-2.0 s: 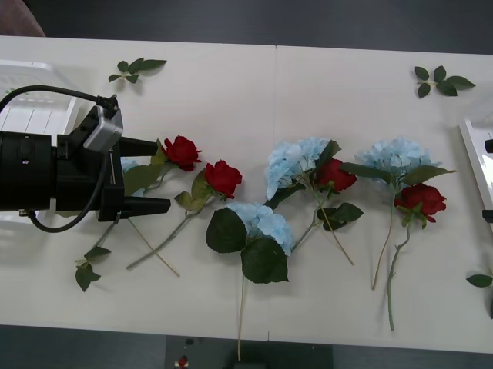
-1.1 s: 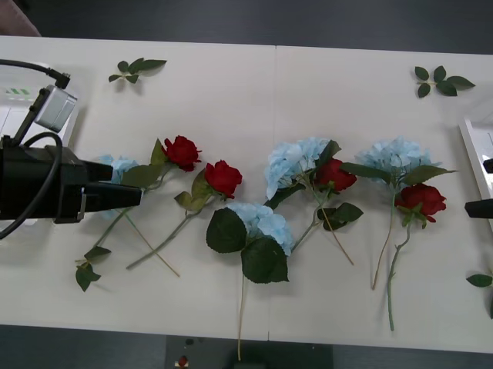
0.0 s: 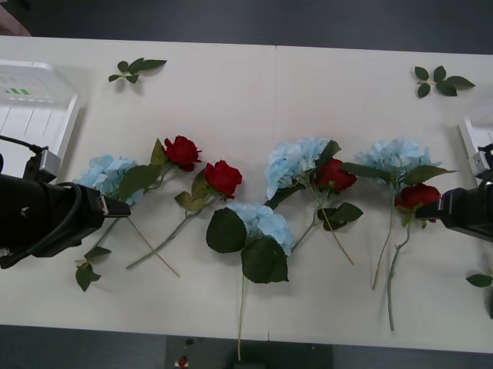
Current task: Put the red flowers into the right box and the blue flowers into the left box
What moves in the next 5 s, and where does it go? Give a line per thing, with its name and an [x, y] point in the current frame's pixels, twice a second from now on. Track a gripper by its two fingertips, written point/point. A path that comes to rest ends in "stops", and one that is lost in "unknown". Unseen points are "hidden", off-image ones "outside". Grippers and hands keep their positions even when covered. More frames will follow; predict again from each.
blue hydrangea: [119, 204] [119, 204] [120, 205] [121, 206] [121, 206] [119, 206] [108, 198] [22, 103] hidden [6, 104] [11, 123]
red rose: [413, 243] [413, 243] [412, 243] [412, 243] [411, 243] [412, 244] [413, 248] [468, 208] hidden hidden hidden
left gripper: [130, 210]/[117, 209] [143, 205]/[129, 205] [145, 202]/[128, 204] [148, 199]/[128, 202] [150, 198]/[129, 202] [131, 199]/[124, 201] [112, 192]/[107, 194] [20, 112]/[15, 115] outside outside outside
right gripper: [415, 213]/[428, 211] [404, 224]/[418, 221] [398, 223]/[414, 222] [393, 223]/[410, 223] [389, 225]/[408, 224] [392, 232]/[407, 231] [399, 234]/[404, 234] [453, 202]/[458, 202] outside outside outside

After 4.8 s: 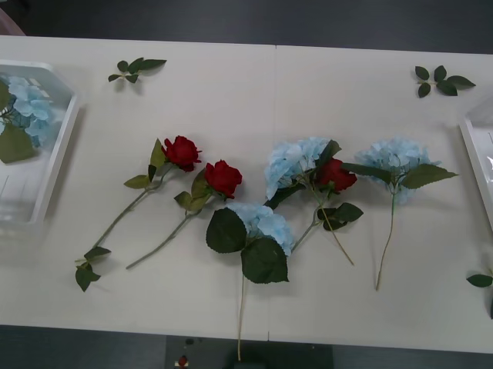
red rose: [155, 183] [155, 183] [155, 183] [155, 183] [155, 183] [155, 183] [155, 183] [155, 183] [153, 171] [155, 148] [183, 98]
left gripper: outside [34, 101]/[15, 109] [80, 106]/[62, 112] [134, 141]/[117, 145] [158, 161]/[140, 165] [171, 174]/[153, 178] [168, 176]/[155, 180] [165, 179]/[157, 181] [162, 166]/[156, 168] [163, 140]/[158, 142] [193, 80]/[188, 82]
right gripper: outside outside outside [473, 196]/[488, 194] [428, 200]/[443, 198] [381, 204]/[397, 202] [377, 206]/[393, 204] [374, 208]/[390, 206] [407, 196]/[422, 194] [440, 182]/[452, 176] [427, 164]/[440, 145]

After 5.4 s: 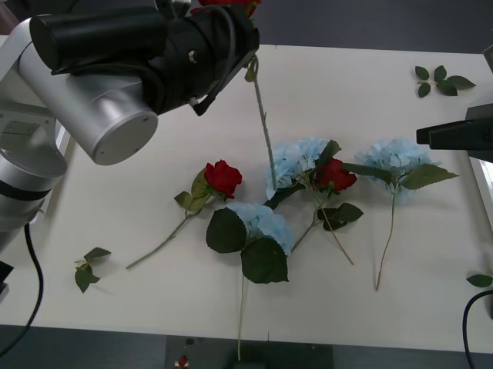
red rose: [246, 65] [314, 44] [325, 39] [325, 37] [340, 41] [367, 48] [423, 50] [484, 48] hidden hidden hidden
left gripper: [254, 35]/[250, 38] [319, 12]/[315, 16] [329, 7]/[325, 10] [329, 4]/[322, 9] [327, 3]/[314, 11] [322, 3]/[303, 14] [283, 10]/[257, 25] [211, 71]/[181, 85] [184, 164]/[160, 169] [188, 190]/[167, 194] [198, 194]/[178, 199]
right gripper: [417, 136]/[430, 141] [371, 110]/[375, 115] [336, 104]/[341, 112] [327, 107]/[329, 112] [344, 108]/[345, 111] [375, 107]/[376, 110] [394, 107]/[395, 110] outside outside outside outside

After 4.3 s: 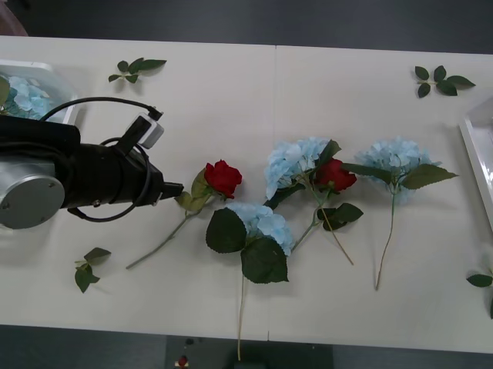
red rose: [193, 205] [193, 205] [193, 205] [193, 204] [191, 197] [190, 191] [223, 143] [256, 95] [280, 66] [290, 64] [300, 63]
left gripper: [183, 188]/[163, 191] [194, 193]/[174, 197] [205, 197]/[185, 202] [212, 200]/[194, 205] [207, 194]/[196, 198] [203, 189]/[198, 191] [229, 127]/[224, 130] [255, 65]/[251, 68] [275, 28]/[270, 31] [284, 28]/[280, 31] [293, 28]/[289, 31]
right gripper: outside outside outside [441, 179]/[456, 177] [402, 198]/[418, 195] [364, 218]/[381, 213] [390, 204]/[406, 196] [416, 190]/[431, 179] [421, 169]/[433, 158] [395, 136]/[402, 133] [368, 104]/[371, 108]

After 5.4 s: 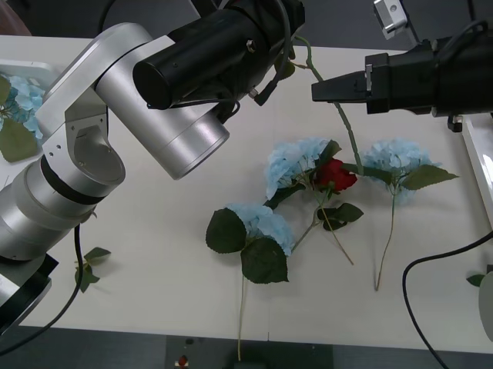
red rose: [300, 63] [300, 63] [302, 62] [347, 60] [421, 60] [488, 42] hidden hidden hidden hidden hidden
left gripper: [293, 28]/[289, 31] [293, 28]/[289, 31] [300, 20]/[283, 34] [300, 17]/[279, 33] [289, 24]/[266, 41] [252, 76]/[224, 90] [232, 166]/[205, 173] [217, 248]/[193, 248] [237, 270]/[217, 270] [249, 272]/[229, 271] [255, 273]/[235, 272]
right gripper: [311, 91]/[317, 95] [306, 97]/[308, 99] [309, 95]/[310, 98] [354, 94]/[356, 97] [412, 100]/[414, 103] outside outside outside outside outside [447, 184]/[462, 182]

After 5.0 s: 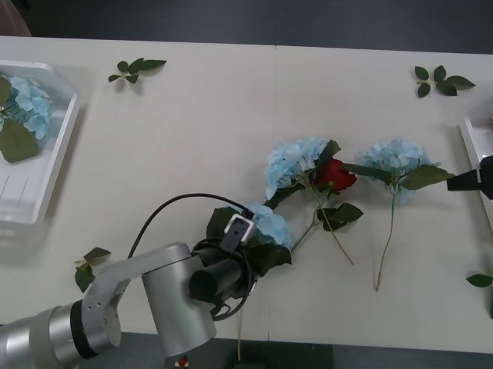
blue hydrangea: [11, 124] [11, 124] [11, 124] [11, 124] [11, 124] hidden hidden [11, 124] [11, 126] [11, 146] [11, 147]
blue hydrangea: [249, 261] [250, 261] [249, 260] [249, 255] [248, 250] [171, 192] [43, 98] hidden hidden [9, 129] [9, 131]
blue hydrangea: [397, 194] [397, 194] [395, 195] [389, 195] [382, 195] [392, 173] [414, 136] [388, 78] [334, 40] [246, 20] [230, 12]
left gripper: [255, 273]/[235, 272] [256, 274]/[238, 272] [250, 272]/[241, 271] [245, 268]/[238, 266] [241, 263]/[235, 262] [166, 208]/[161, 208] [43, 120]/[38, 121] outside outside outside [51, 101]/[26, 110]
right gripper: [447, 184]/[462, 182] [387, 207]/[404, 204] [363, 215]/[381, 213] [370, 216]/[383, 214] [376, 217]/[384, 216] [386, 203]/[391, 203] [398, 178]/[401, 180] [364, 134]/[365, 137] [310, 93]/[311, 96] [223, 71]/[225, 75] [205, 62]/[206, 65]

